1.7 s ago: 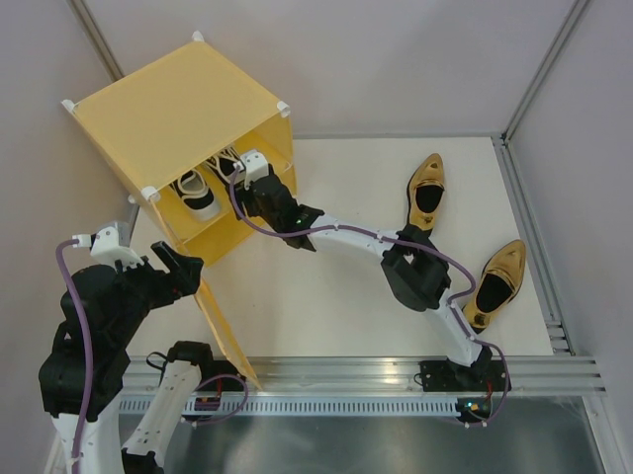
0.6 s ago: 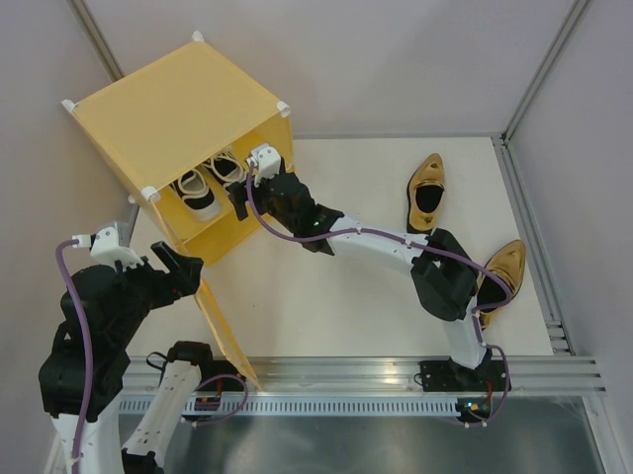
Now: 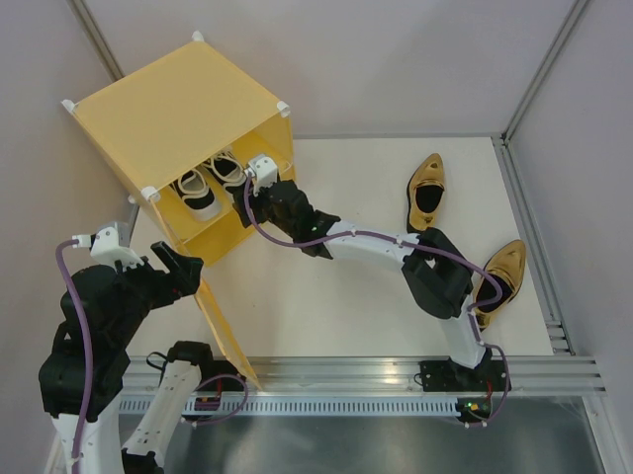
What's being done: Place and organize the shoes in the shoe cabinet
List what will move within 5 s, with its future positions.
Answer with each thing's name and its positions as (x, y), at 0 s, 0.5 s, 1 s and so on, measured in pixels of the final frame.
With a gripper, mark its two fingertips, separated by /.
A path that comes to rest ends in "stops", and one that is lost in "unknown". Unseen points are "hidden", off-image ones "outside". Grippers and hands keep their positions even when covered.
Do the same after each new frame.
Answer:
robot's right gripper: (235, 204)/(257, 188) (234, 201)/(250, 189) (228, 199)/(245, 187) (233, 207)/(248, 196) (216, 220)/(225, 212) (207, 220)/(215, 212) (202, 217)/(210, 209) (204, 214)/(213, 205) (214, 219)/(228, 205) (261, 203)/(281, 191) (369, 186)/(393, 187)

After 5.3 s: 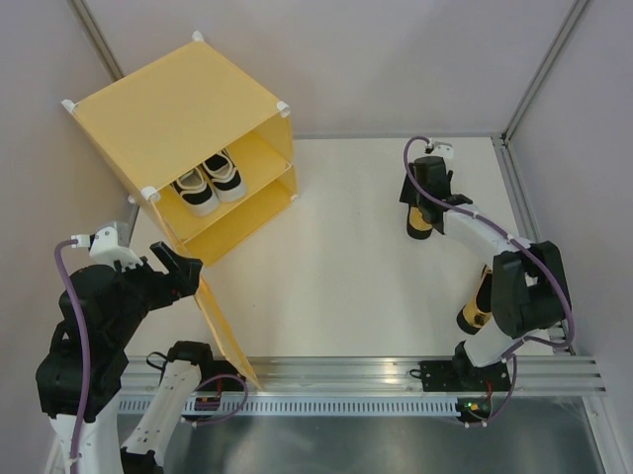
gold loafer: (425, 196) (425, 196) (417, 202) (380, 227) (339, 248) (293, 247) (255, 240) (256, 243) (257, 243) (256, 242) (249, 239)
robot's right gripper: (408, 192)/(430, 196) (402, 202)/(414, 203) (407, 212)/(407, 212) (376, 243)/(376, 243) (345, 275)/(345, 275) (299, 275)/(299, 275) (258, 257)/(259, 255) (245, 263)/(258, 241) (281, 275)/(303, 248) (280, 288)/(302, 266) (270, 276)/(286, 260)

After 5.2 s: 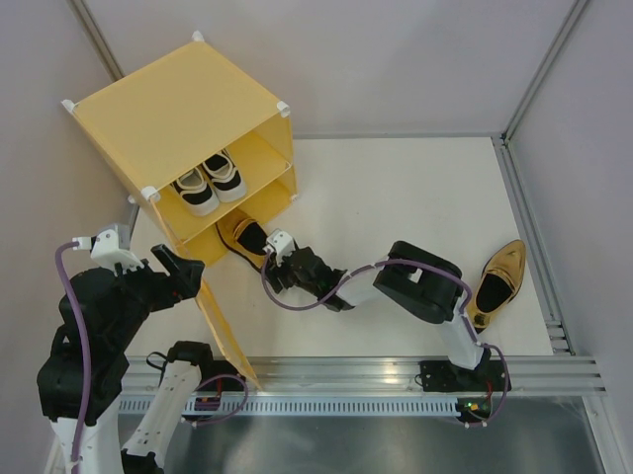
gold loafer: (246, 238) (226, 223) (217, 215) (215, 212) (216, 210) (218, 210) (220, 211) (221, 211) (219, 208) (217, 204) (216, 201)
robot's right gripper: (264, 274)/(280, 256) (240, 259)/(257, 243) (227, 246)/(245, 233) (227, 242)/(245, 231) (228, 239)/(246, 227) (235, 244)/(257, 230) (242, 247)/(265, 234) (251, 245)/(259, 241) (245, 240)/(253, 236) (243, 236)/(251, 232) (247, 230)/(256, 226)

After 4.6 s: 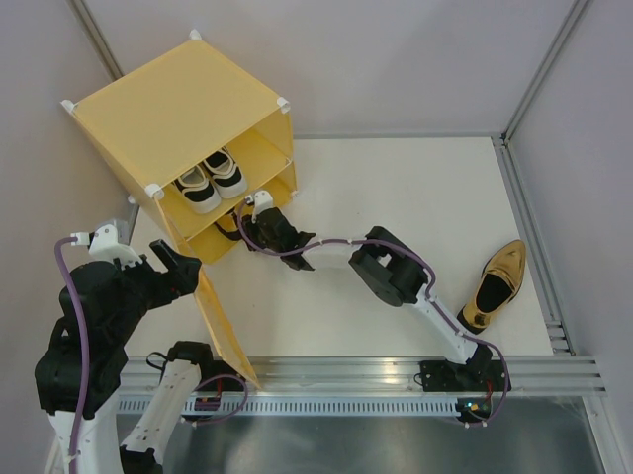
robot's right gripper: (244, 234)/(252, 230) (247, 230)/(256, 226) (246, 231)/(255, 227) (241, 233)/(250, 228) (237, 233)/(246, 228) (240, 238)/(249, 233) (269, 223)/(285, 217) (381, 238)/(401, 239) (464, 246)/(486, 259) (470, 261)/(486, 276) (480, 261)/(498, 280)

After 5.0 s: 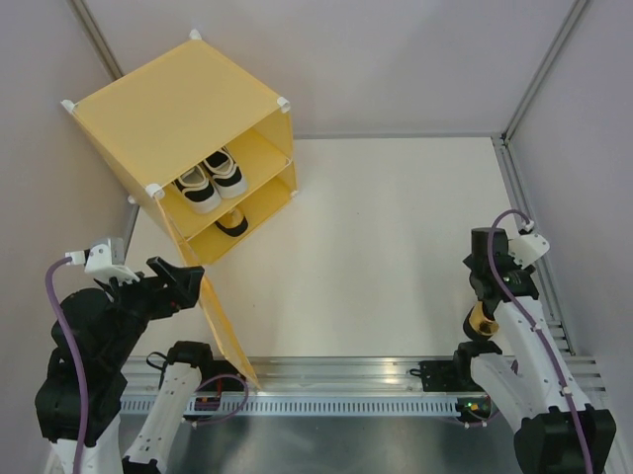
gold loafer: (497, 290) (495, 290) (482, 283) (398, 266) (335, 264) (334, 264) (334, 264) (334, 264) (332, 262) (321, 257) (303, 251)
robot's right gripper: (481, 261)/(500, 281) (474, 283)/(486, 295) (463, 281)/(463, 281) (387, 272)/(387, 272) (318, 278)/(330, 269) (324, 286)/(351, 265) (358, 312)/(385, 295) (349, 305)/(376, 290) (342, 299)/(363, 286) (330, 288)/(352, 273) (313, 277)/(335, 263)

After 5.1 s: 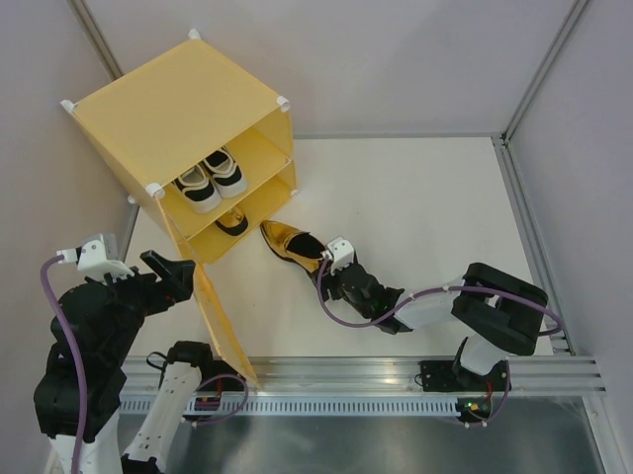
gold loafer: (301, 250) (301, 243) (276, 225) (264, 212) (251, 200) (245, 194) (242, 194) (241, 195) (240, 195) (239, 191) (238, 188)
robot's right gripper: (313, 277)/(335, 263) (312, 273)/(334, 265) (287, 259)/(309, 250) (277, 243)/(299, 232) (264, 228)/(285, 217) (256, 222)/(277, 211) (255, 224)/(277, 212) (260, 231)/(279, 220) (260, 228)/(274, 219) (262, 220)/(273, 213) (260, 216)/(271, 209)

